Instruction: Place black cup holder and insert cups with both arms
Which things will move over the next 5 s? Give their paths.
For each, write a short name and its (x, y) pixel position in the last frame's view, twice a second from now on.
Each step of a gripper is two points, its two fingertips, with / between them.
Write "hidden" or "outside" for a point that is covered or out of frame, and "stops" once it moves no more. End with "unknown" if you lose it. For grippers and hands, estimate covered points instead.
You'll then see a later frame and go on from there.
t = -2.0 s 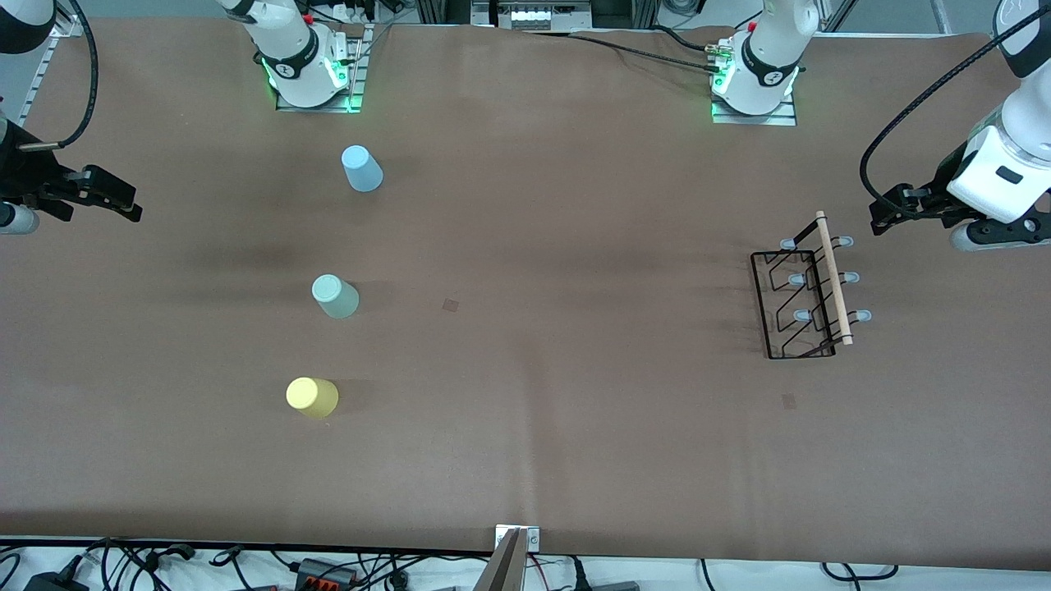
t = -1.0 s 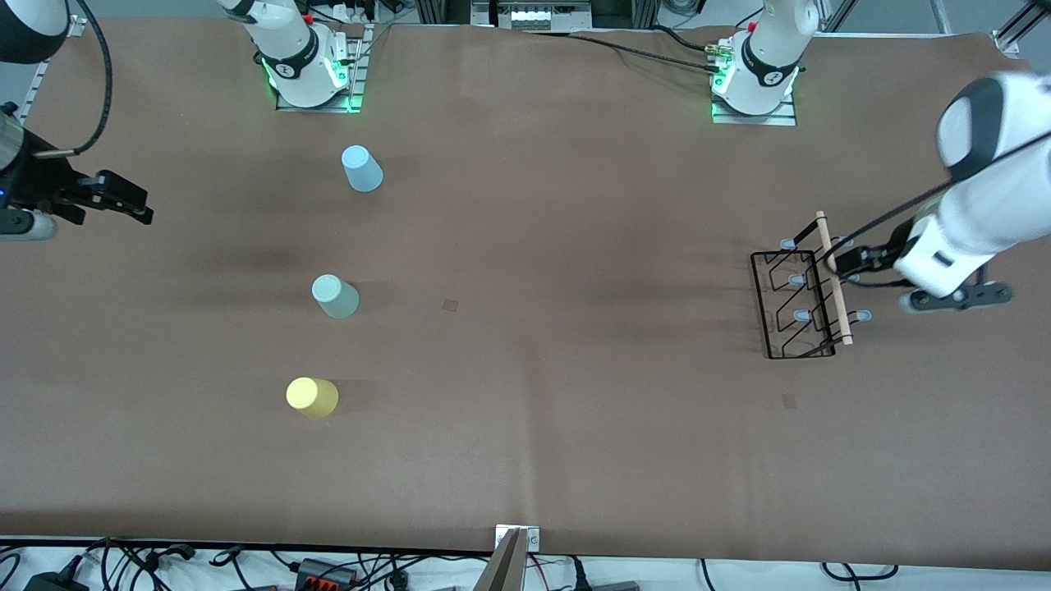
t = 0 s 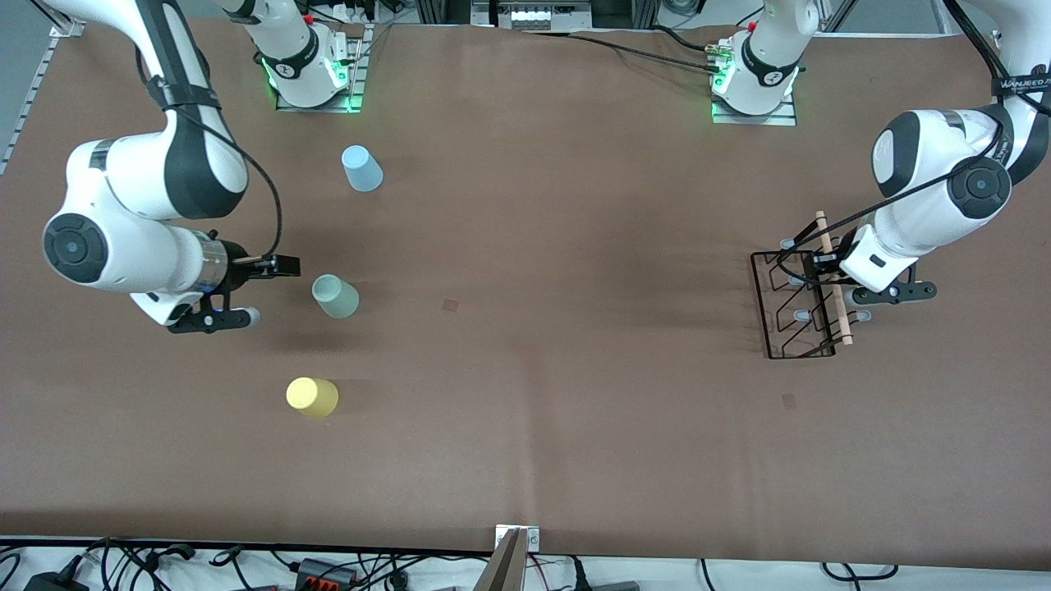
black wire cup holder with wooden handle: (808, 294) (808, 294) (801, 284) (721, 276) (623, 269) (556, 261) (531, 262) stops
pale green cup: (335, 295) (335, 295) (335, 295) (335, 295) (335, 295) (335, 295) (331, 303) (345, 288) (362, 271) (379, 253) (441, 213)
robot's left gripper: (809, 275)/(840, 272) (823, 273)/(831, 272) (816, 265)/(824, 265) (738, 256)/(747, 256) (626, 251)/(634, 252) (548, 239)/(556, 239) (522, 243)/(530, 243) (519, 242)/(527, 243) (509, 249)/(544, 247) (580, 275)/(631, 276) (695, 274)/(751, 283)
robot's right gripper: (248, 275)/(296, 271) (257, 280)/(306, 275) (278, 285)/(324, 286) (294, 283)/(339, 286) (303, 284)/(345, 290) (304, 285)/(347, 291) (311, 290)/(341, 294) (294, 294)/(326, 298) (309, 286)/(343, 288) (350, 245)/(384, 241) (417, 208)/(450, 195)

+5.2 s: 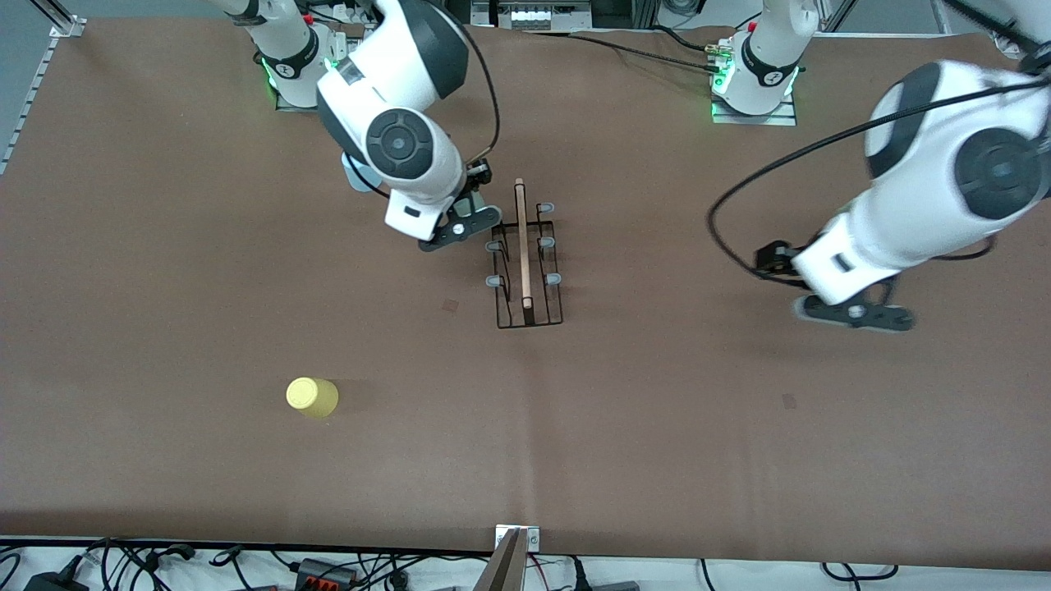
pale green cup: (468, 195) (488, 207) hidden hidden hidden (496, 225) stops
robot's left gripper: (769, 272)/(829, 281) (850, 246)/(915, 244) (837, 226)/(900, 223) (844, 229)/(906, 223) (842, 227)/(904, 221) (841, 224)/(903, 218) (830, 220)/(891, 214) stops
robot's right gripper: (440, 201)/(472, 188) (457, 209)/(488, 196) (464, 213)/(494, 200) (468, 215)/(497, 201) (465, 226)/(510, 214) (325, 311)/(374, 323) (283, 384)/(330, 392) (284, 404)/(330, 406) stops

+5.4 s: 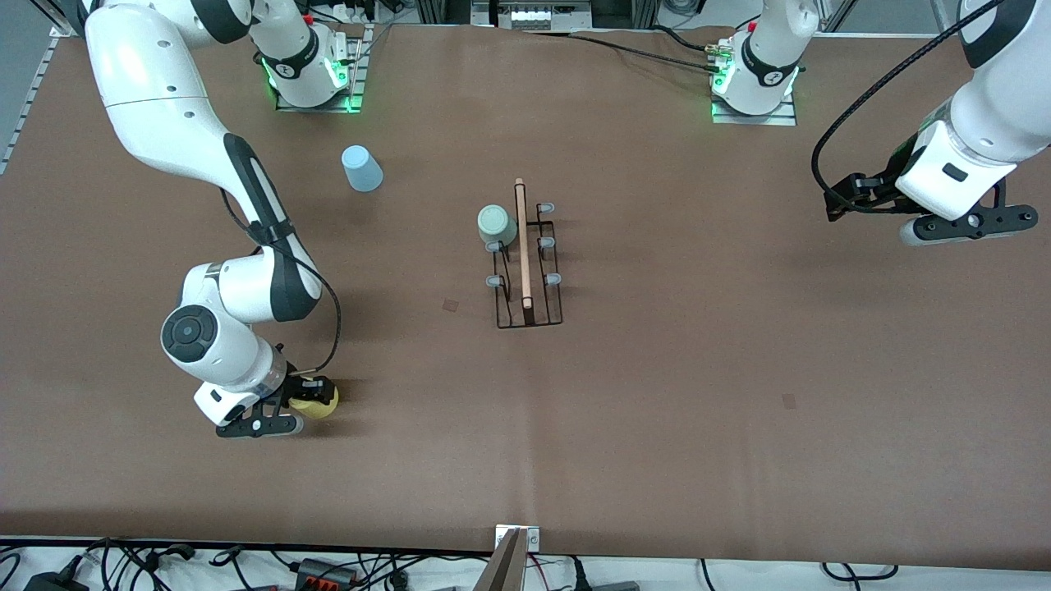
yellow cup: (312, 397) (314, 378) (381, 341) (473, 291) (490, 288) (501, 287) stops
robot's right gripper: (286, 403)/(324, 400) (291, 385)/(325, 379) (357, 349)/(394, 339) (440, 305)/(477, 295) (469, 294)/(504, 287) (482, 291)/(515, 285) (483, 291)/(516, 285) (476, 292)/(518, 285) (454, 302)/(505, 295) (315, 322)/(373, 325) (239, 329)/(298, 335)

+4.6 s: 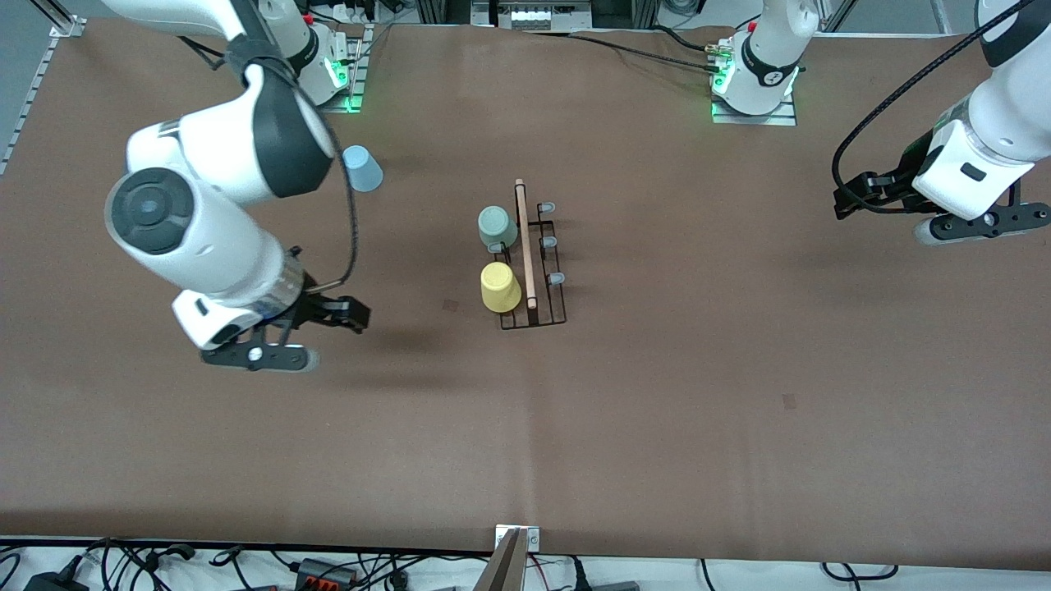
robot's right gripper: (300, 324)/(357, 328) (221, 328)/(281, 335) (78, 299)/(140, 307) (72, 253)/(136, 256) (72, 218)/(137, 219) stops

